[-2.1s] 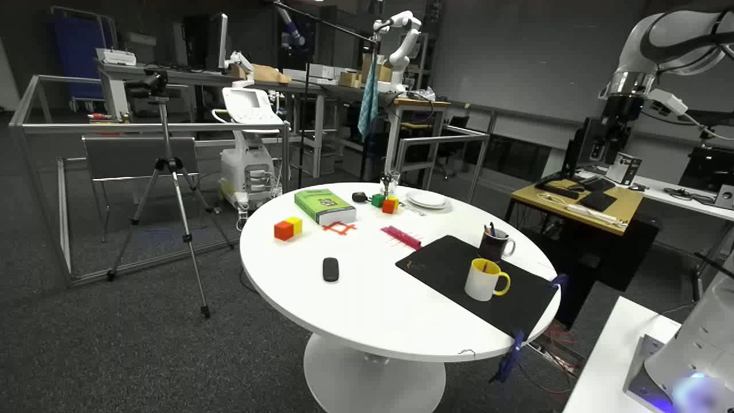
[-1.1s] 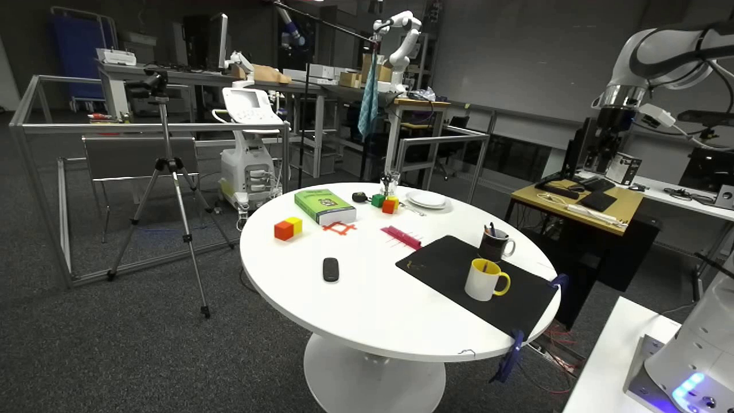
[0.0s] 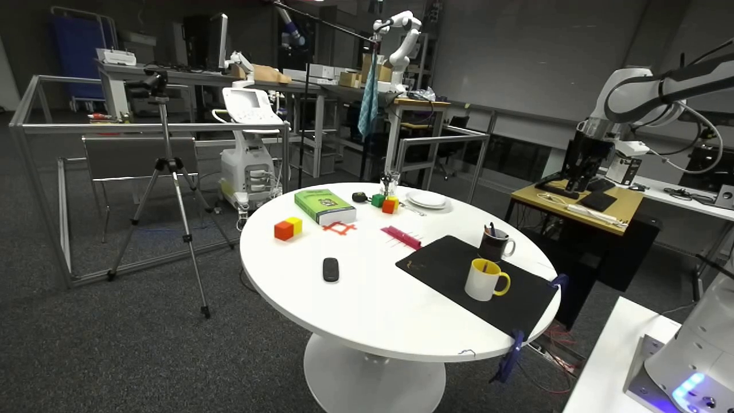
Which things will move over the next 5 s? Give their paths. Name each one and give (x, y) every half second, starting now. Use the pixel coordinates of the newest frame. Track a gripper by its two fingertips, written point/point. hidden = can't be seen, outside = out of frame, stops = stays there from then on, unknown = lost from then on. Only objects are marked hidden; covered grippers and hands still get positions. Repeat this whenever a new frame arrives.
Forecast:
gripper: (580, 189)/(568, 192) (576, 193)/(563, 197) (557, 200)/(545, 205) (551, 203)/(539, 208) (548, 205)/(534, 209) (540, 209)/(526, 215) (537, 214)/(524, 222) (536, 216)/(524, 224) (534, 219)/(521, 228) (533, 220)/(521, 229) (528, 220)/(514, 227)

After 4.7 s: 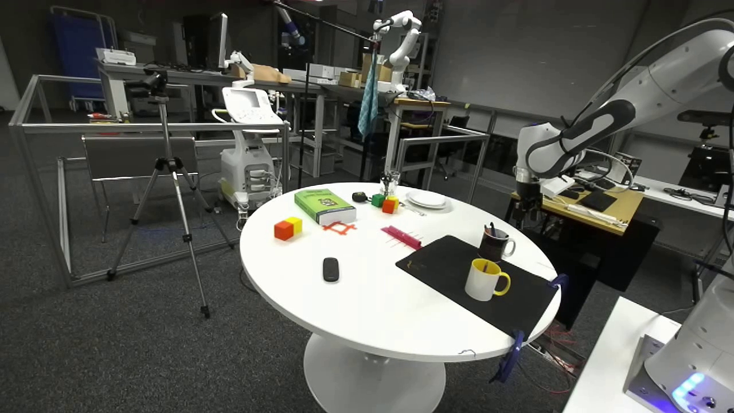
gripper: (533, 220)/(520, 229) (526, 220)/(511, 226) (516, 221)/(501, 226) (512, 225)/(499, 230) (513, 226)/(500, 231) (515, 227)/(502, 233) (516, 228)/(504, 234) (516, 230)/(505, 236) (511, 236)/(507, 238) stops

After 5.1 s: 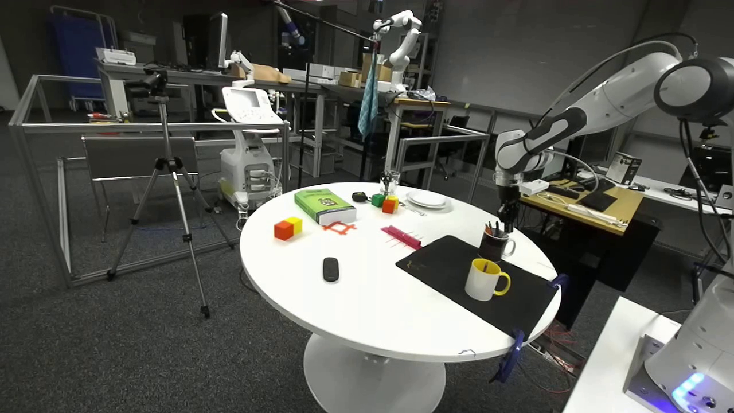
gray pen: (495, 241) (497, 232) (497, 224) (499, 215) (497, 212) (496, 215) (498, 221) (497, 224) (494, 232) (494, 241) (495, 252)
gripper: (510, 232)/(508, 233) (511, 223)/(509, 224) (510, 214)/(508, 215) (513, 206)/(511, 207) (512, 199)/(510, 200) (512, 205)/(511, 206) (513, 209)/(512, 211) (512, 212)/(511, 213) (507, 219)/(506, 221) (506, 230)/(506, 231) (509, 236)/(509, 238)

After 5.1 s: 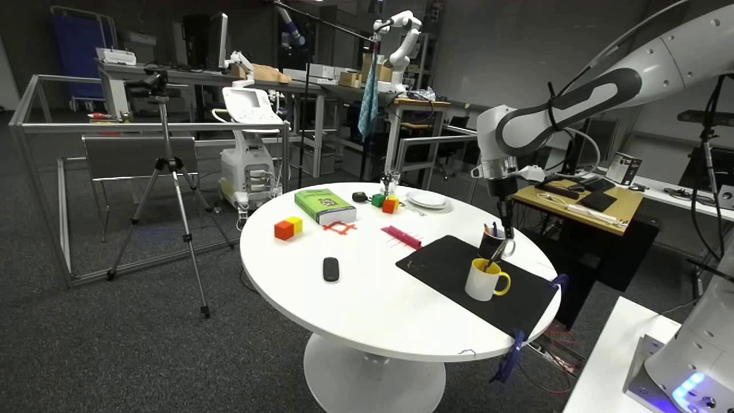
gray pen: (495, 254) (497, 262) (493, 269) (487, 274) stops
gripper: (510, 237)/(510, 239) (511, 246)/(510, 248) (510, 249)/(510, 253) (507, 241)/(506, 251) (503, 229)/(499, 239) (501, 218)/(494, 227) (499, 212)/(493, 221) (502, 212)/(495, 222) (509, 216)/(500, 226) (508, 217)/(499, 227) (499, 219)/(487, 225)

